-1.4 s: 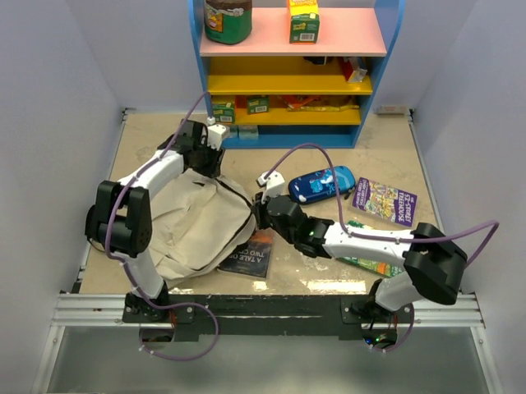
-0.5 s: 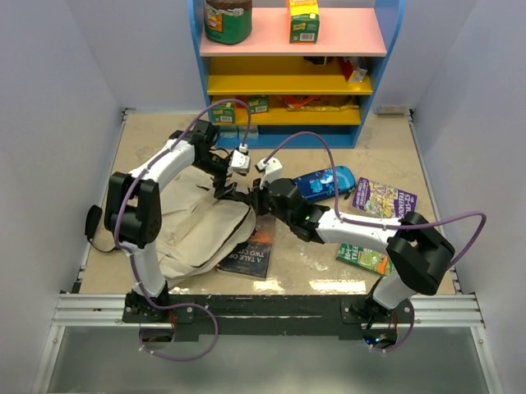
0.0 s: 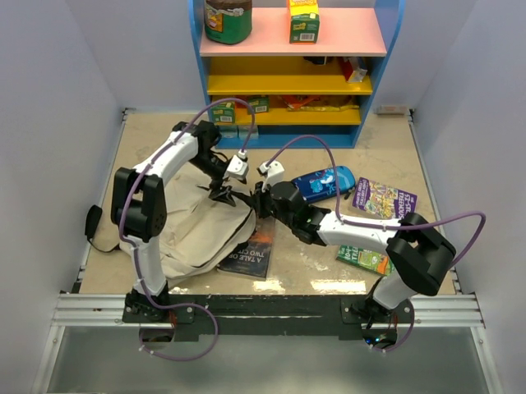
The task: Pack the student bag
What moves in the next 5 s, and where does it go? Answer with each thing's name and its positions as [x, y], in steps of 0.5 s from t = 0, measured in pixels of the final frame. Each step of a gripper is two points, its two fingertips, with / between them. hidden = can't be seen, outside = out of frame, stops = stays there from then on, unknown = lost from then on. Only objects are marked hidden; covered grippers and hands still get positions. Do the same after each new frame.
beige backpack: [188, 220] [187, 218] [186, 216] [186, 215] [189, 214] [191, 212] [192, 208] [195, 204] stops
robot's left gripper: [246, 183]/[237, 205] [251, 193]/[242, 213] [247, 198]/[247, 198] [243, 186]/[243, 186] [242, 178]/[242, 178] [246, 177]/[246, 177] [230, 165]/[234, 173] [230, 180]/[236, 195] [235, 200]/[238, 217] [234, 213]/[235, 216] [228, 207]/[228, 207]
robot's right gripper: [250, 198]/[250, 198] [249, 199]/[249, 199] [248, 198]/[248, 198] [228, 223]/[228, 223] [206, 242]/[206, 242] [185, 254]/[191, 248] [201, 260]/[216, 244] [250, 213]/[267, 208] [252, 216]/[265, 214] [244, 215]/[255, 213] [236, 224]/[243, 222]

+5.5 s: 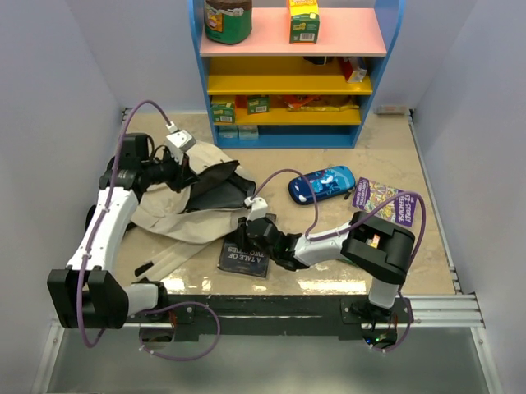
dark A Tale of Two Cities book: [248, 245] [248, 244] [249, 244] [254, 243] [267, 244] [268, 241] [255, 235] [245, 227] [237, 223] [227, 233] [231, 241]
robot's left gripper: [199, 177]/[200, 177] [203, 203]/[203, 203] [200, 196]/[200, 196] [199, 197]/[199, 197] [199, 197]/[199, 197] [200, 195]/[200, 195] [202, 203]/[202, 203] [204, 205]/[204, 206] [200, 197]/[200, 197] [204, 203]/[204, 203] [204, 213]/[204, 213]
robot's right gripper: [232, 236]/[236, 235] [223, 244]/[245, 237] [218, 263]/[243, 252] [226, 260]/[239, 254] [252, 259]/[254, 258] [267, 231]/[271, 229] [249, 199]/[253, 197] [242, 192]/[246, 191] [230, 210]/[233, 209] [191, 238]/[193, 235] [189, 254]/[203, 235]

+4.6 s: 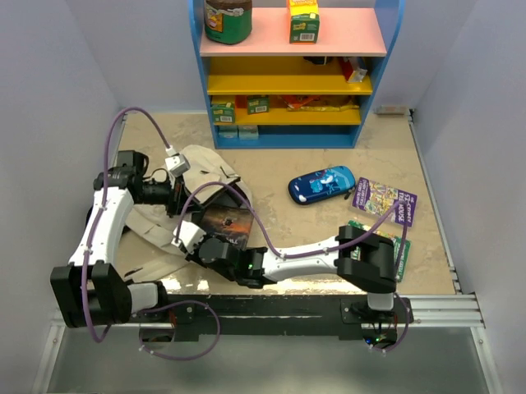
dark A Tale of Two Cities book: [224, 236] [234, 243] [245, 250] [241, 250] [233, 248] [235, 250] stops
robot's left gripper: [204, 208]/[204, 208] [204, 212]/[204, 212] [204, 217]/[204, 217] stops
robot's right gripper: [190, 242]/[192, 239] [189, 249]/[206, 230] [249, 233]/[274, 229] [250, 257]/[272, 259] [237, 250]/[254, 252] [233, 227]/[250, 229] [240, 217]/[261, 208] [244, 221]/[256, 208] [243, 230]/[251, 217] [238, 234]/[243, 224] [242, 226]/[243, 225]

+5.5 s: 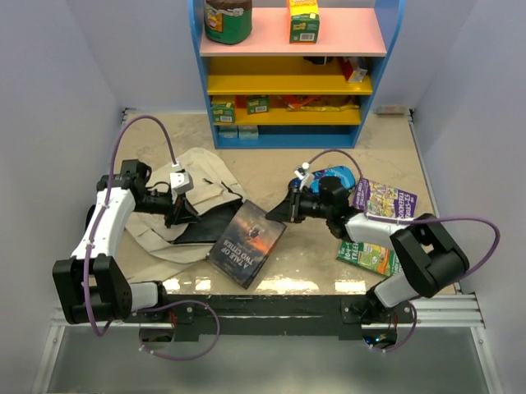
dark A Tale of Two Cities book: [247, 244] [246, 216] [276, 233] [284, 236] [281, 239] [273, 245] [269, 250] [267, 252] [261, 249] [250, 241] [243, 233]
robot's right gripper: [267, 215]/[268, 215] [274, 186]/[274, 186] [287, 181]/[287, 181] [282, 166]/[296, 170] [292, 205]/[316, 207] [278, 216]/[300, 215] [275, 228]/[285, 228] [283, 230]/[306, 231] [286, 250]/[306, 259] [252, 242]/[268, 256] [252, 224]/[267, 236]

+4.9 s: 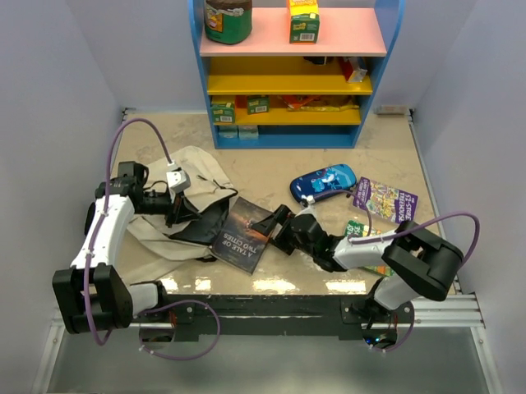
beige backpack: [179, 205] [168, 206] [158, 208] [163, 221] [167, 233] [166, 235] [164, 236] [162, 235] stops
dark A Tale of Two Cities book: [244, 235] [238, 230] [233, 225] [234, 224] [236, 222] [235, 222] [234, 222] [234, 222] [234, 222] [232, 220] [227, 215]
robot's left gripper: [203, 215]/[203, 216] [203, 217]/[203, 217] [216, 223]/[216, 223] [226, 230]/[226, 230] [233, 238]/[233, 239] [225, 235]/[225, 235] [213, 200]/[221, 222] [201, 213]/[208, 229] stops
robot's right gripper: [252, 226]/[268, 239] [248, 224]/[264, 236] [235, 222]/[253, 233] [242, 221]/[258, 230] [244, 222]/[260, 230] [242, 213]/[264, 219] [246, 199]/[267, 205] [237, 203]/[258, 209] [234, 202]/[252, 209] [237, 209]/[252, 215] [229, 200]/[239, 202]

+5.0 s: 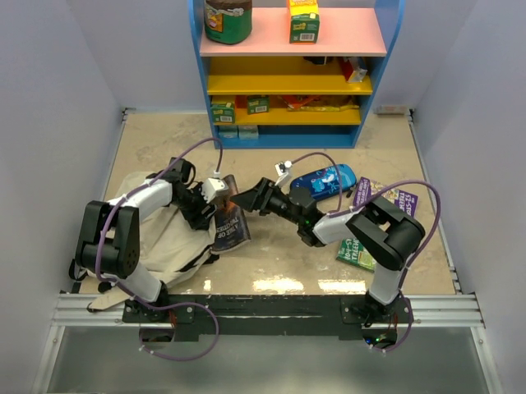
beige backpack: [159, 235] [161, 225] [161, 225] [161, 225] [161, 225] [161, 225] [157, 223] [155, 220] [168, 219] [174, 220] [176, 220]
dark A Tale of Two Cities book: [227, 215] [228, 218] [237, 219] [240, 224] [244, 230] [243, 231] [243, 231] [243, 231] [254, 222] [267, 215] [274, 217]
robot's left gripper: [201, 214]/[209, 228] [207, 209]/[215, 223] [208, 209]/[215, 223] [208, 209]/[215, 223] [208, 209]/[215, 223] [206, 204]/[216, 225] [210, 228]/[218, 252] [206, 227]/[209, 234] [211, 203]/[211, 203] [214, 214]/[214, 214] [221, 222]/[224, 230]
robot's right gripper: [229, 200]/[239, 202] [217, 236]/[228, 235] [236, 228]/[248, 228] [241, 223]/[250, 227] [242, 227]/[258, 231] [252, 233]/[256, 234] [252, 232]/[255, 233] [253, 233]/[256, 234] [260, 225]/[263, 226] [277, 212]/[280, 212] [282, 218]/[285, 219]

